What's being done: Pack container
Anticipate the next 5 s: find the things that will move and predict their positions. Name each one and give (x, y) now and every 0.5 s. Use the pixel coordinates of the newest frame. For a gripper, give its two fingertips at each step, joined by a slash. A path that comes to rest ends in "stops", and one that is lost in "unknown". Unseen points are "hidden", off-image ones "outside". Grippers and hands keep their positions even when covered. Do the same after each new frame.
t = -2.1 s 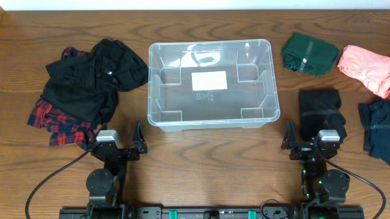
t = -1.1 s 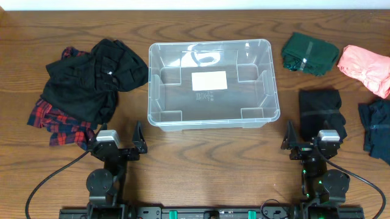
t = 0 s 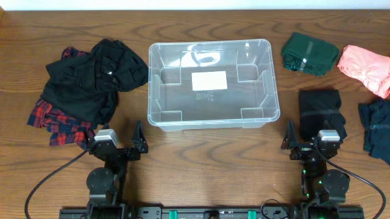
large black garment: (93, 80) (93, 80) (93, 80) (93, 80) (93, 80) (94, 79) (95, 78) (95, 69) (88, 63) (92, 54) (158, 53)
robot's left gripper: (108, 124)/(138, 122) (88, 105)/(120, 95) (92, 85)/(124, 84) (90, 91)/(120, 96) (86, 98)/(115, 104) (88, 102)/(115, 109) (100, 103)/(101, 104) (98, 90)/(98, 90) (81, 59)/(82, 59) (77, 42)/(78, 42) (152, 30)/(153, 30)

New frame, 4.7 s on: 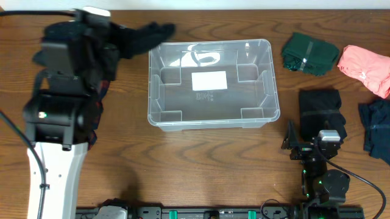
large black garment: (99, 47) (198, 57) (202, 58) (211, 61) (210, 93) stops
robot's left gripper: (102, 37)/(103, 37) (174, 35)/(175, 35) (197, 38)/(198, 38) (203, 39)/(204, 39) (196, 35)/(214, 42) (169, 32)/(190, 39) (78, 61)/(110, 63) (85, 78)/(115, 84) (88, 91)/(116, 98) (80, 93)/(107, 98) (76, 97)/(96, 101)

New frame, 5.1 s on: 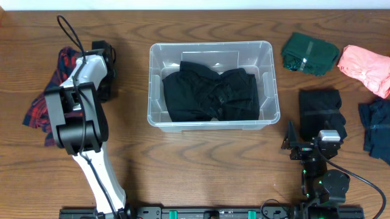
red plaid shirt: (68, 97) (68, 99) (91, 49) (168, 49) (216, 62) (220, 79) (219, 82) (216, 89) stops
robot's left gripper: (80, 100)/(91, 102) (83, 100)/(85, 100) (78, 54)/(80, 54) (155, 46)/(157, 47) (192, 63)/(193, 64) (208, 74)/(208, 76) (210, 62)/(212, 70) (201, 56)/(213, 83) (206, 75)/(206, 75) (205, 91)/(206, 91) (172, 56)/(193, 60)

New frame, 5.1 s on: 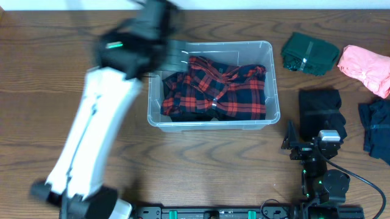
folded green garment: (310, 54) (310, 54) (310, 54) (310, 54) (310, 54) (310, 54) (310, 54) (310, 54) (307, 49) (289, 46) (246, 47)
robot's left gripper: (141, 50)/(176, 52) (72, 55)/(110, 45) (50, 62)/(88, 49) stops
robot's right gripper: (290, 121)/(324, 122) (290, 121)/(324, 122) (292, 117)/(327, 116) (310, 57)/(346, 57) (318, 48)/(342, 56) (325, 56)/(342, 68) (326, 55)/(339, 73) (318, 54)/(328, 68) (317, 55)/(317, 55) (332, 23)/(333, 23) (295, 10)/(295, 10)

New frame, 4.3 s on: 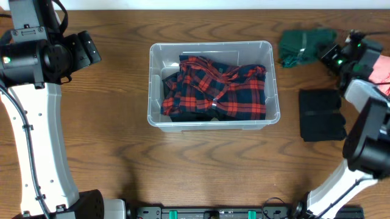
folded green garment: (306, 46) (263, 46) (220, 47) (184, 47) (177, 51) (177, 55) (179, 58) (179, 58) (181, 62) stops
robot's right gripper: (321, 42)/(321, 42) (328, 8)/(328, 8) (235, 24)/(235, 24) (192, 44)/(192, 44) (179, 45)/(190, 53) (180, 42)/(194, 43) (188, 48)/(188, 48) (186, 51)/(186, 51) (186, 62)/(186, 62) (184, 65)/(189, 63) (218, 33)/(252, 27)

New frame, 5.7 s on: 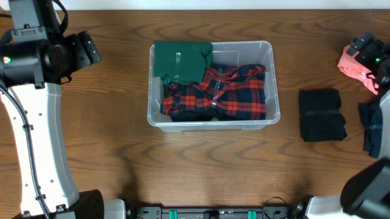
folded pink garment: (367, 69) (367, 69) (367, 69) (367, 69) (366, 67) (333, 51) (300, 34) (257, 30) (234, 39) (232, 49) (236, 58)
robot's right gripper: (357, 39)/(382, 57) (386, 64)/outside (381, 77)/outside (379, 74)/outside (383, 74)/(383, 74) outside (349, 10)/(349, 10) (257, 21)/(257, 21) (237, 31)/(237, 31) (227, 36)/(240, 37) (249, 29)/(264, 29)

